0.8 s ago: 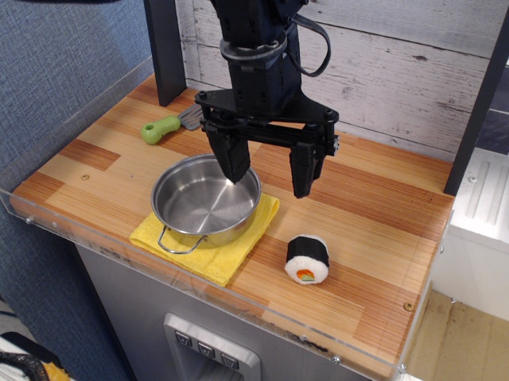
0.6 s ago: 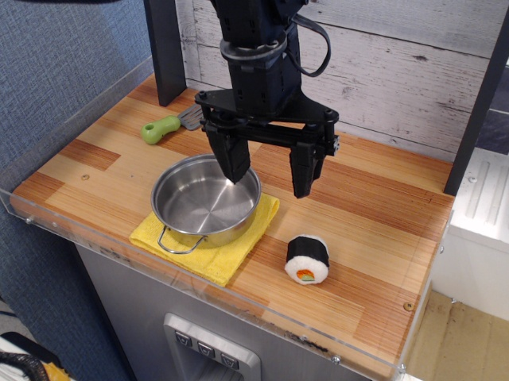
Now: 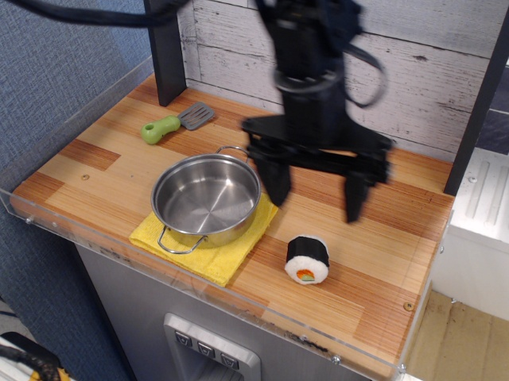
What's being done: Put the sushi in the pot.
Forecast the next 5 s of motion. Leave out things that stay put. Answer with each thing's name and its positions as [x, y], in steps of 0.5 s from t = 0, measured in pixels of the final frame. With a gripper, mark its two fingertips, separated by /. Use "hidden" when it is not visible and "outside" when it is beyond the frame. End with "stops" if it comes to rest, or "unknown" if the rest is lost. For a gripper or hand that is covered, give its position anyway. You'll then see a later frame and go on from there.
black and white sushi roll: [307, 260] [307, 260] [307, 260] [307, 260] [307, 260] [313, 260] [305, 202] [268, 164] [247, 168] [233, 177] [213, 173]
black robot gripper: [278, 205]/[352, 221] [298, 239]/[370, 262] [274, 259]/[340, 278] [273, 272]/[337, 291] [274, 277]/[335, 296] [289, 279]/[330, 293] [287, 222]/[319, 235] [253, 185]/[281, 195] [231, 188]/[258, 199] [217, 196]/[244, 209] [198, 192]/[225, 203]

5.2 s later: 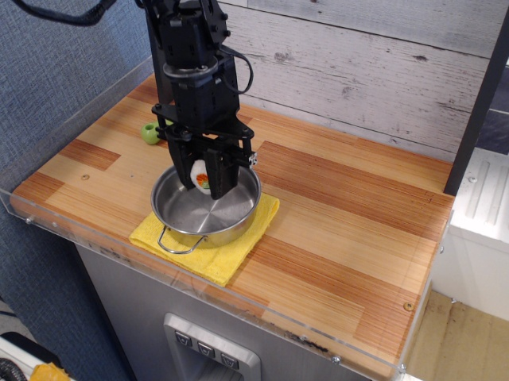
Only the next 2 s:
black and white sushi roll: [205, 170] [202, 174] [204, 187] [207, 208] [206, 205]
black robot gripper: [189, 189]/[216, 199] [184, 192]/[213, 203] [176, 186]/[217, 201] [174, 167]/[224, 186] [189, 149]/[243, 171]

